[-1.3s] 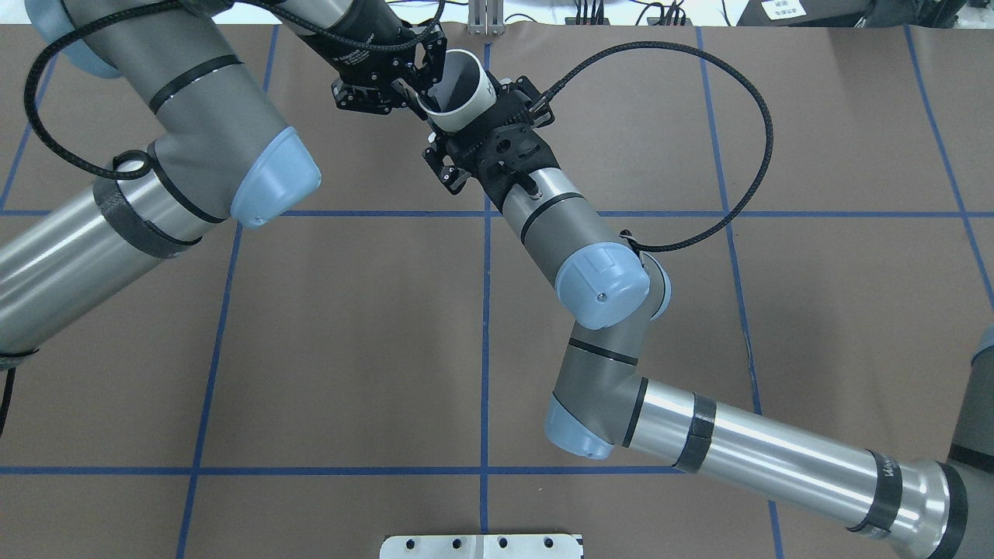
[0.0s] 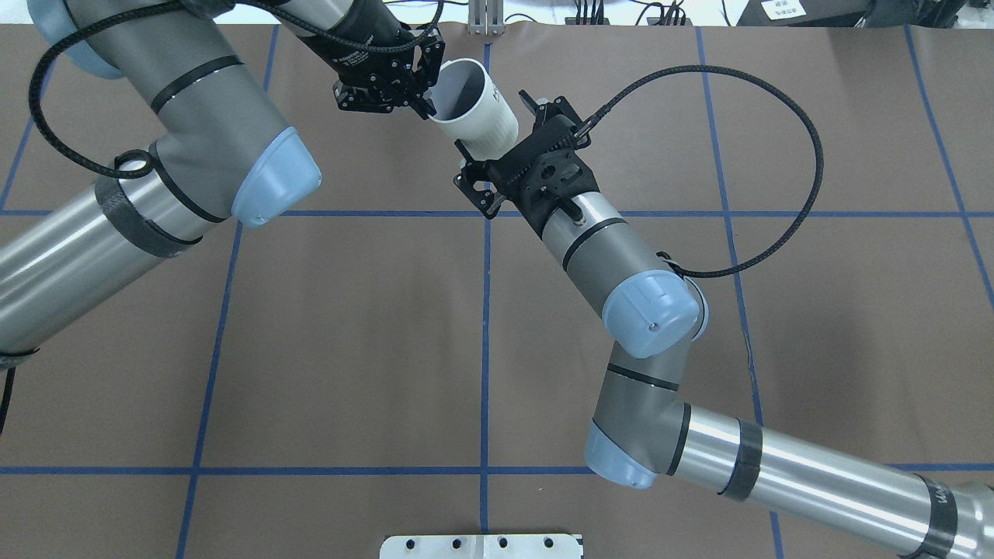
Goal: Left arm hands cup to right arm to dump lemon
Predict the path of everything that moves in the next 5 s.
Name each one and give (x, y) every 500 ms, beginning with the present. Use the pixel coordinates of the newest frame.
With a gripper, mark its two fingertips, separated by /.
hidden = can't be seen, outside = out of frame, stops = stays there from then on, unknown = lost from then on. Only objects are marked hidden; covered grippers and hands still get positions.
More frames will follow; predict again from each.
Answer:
white mug: (474, 109) (471, 108) (460, 100) (408, 109) (339, 126) (267, 147) (190, 191) (141, 230) (131, 240) (121, 251) (120, 253)
robot's left gripper: (427, 111)/(428, 110) (426, 107)/(427, 106) (418, 100)/(420, 99) (392, 88)/(393, 87) (314, 106)/(316, 105) (212, 144)/(214, 144) (129, 188)/(130, 187) (89, 224)/(90, 224) (75, 234)/(87, 235) (12, 199)/(66, 206) outside
robot's right gripper: (461, 143)/(518, 99) (463, 184)/(520, 141) (462, 193)/(522, 147) (487, 157)/(552, 120) (552, 93)/(615, 68) (615, 69)/(678, 49) (697, 60)/(760, 48) (812, 35)/(876, 19) (879, 34)/(942, 24) (918, 51)/(982, 40) (973, 130)/outside

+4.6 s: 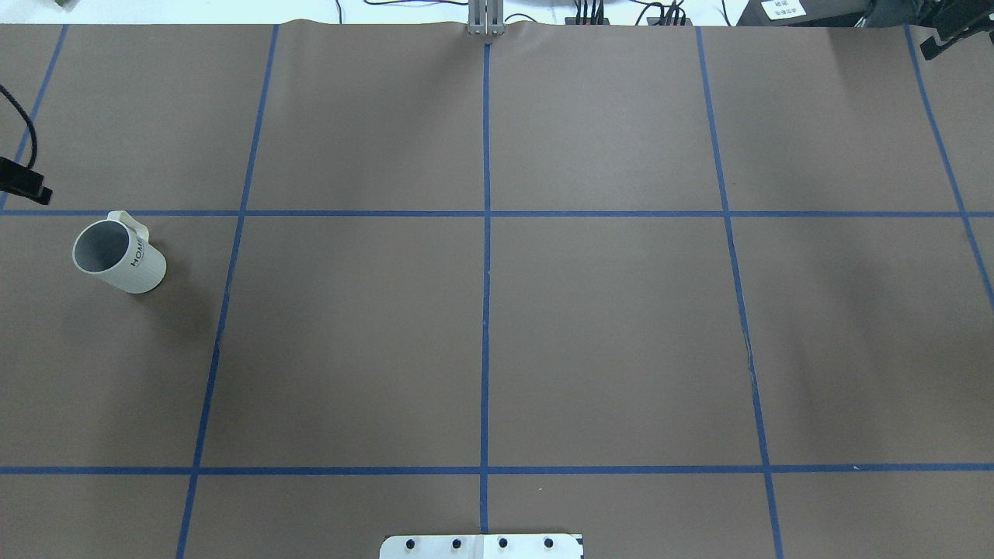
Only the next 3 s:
robot's left gripper: outside/(44, 197) outside outside outside outside outside outside
robot's right gripper: (926, 58)/(989, 47) (982, 145)/outside outside outside stops

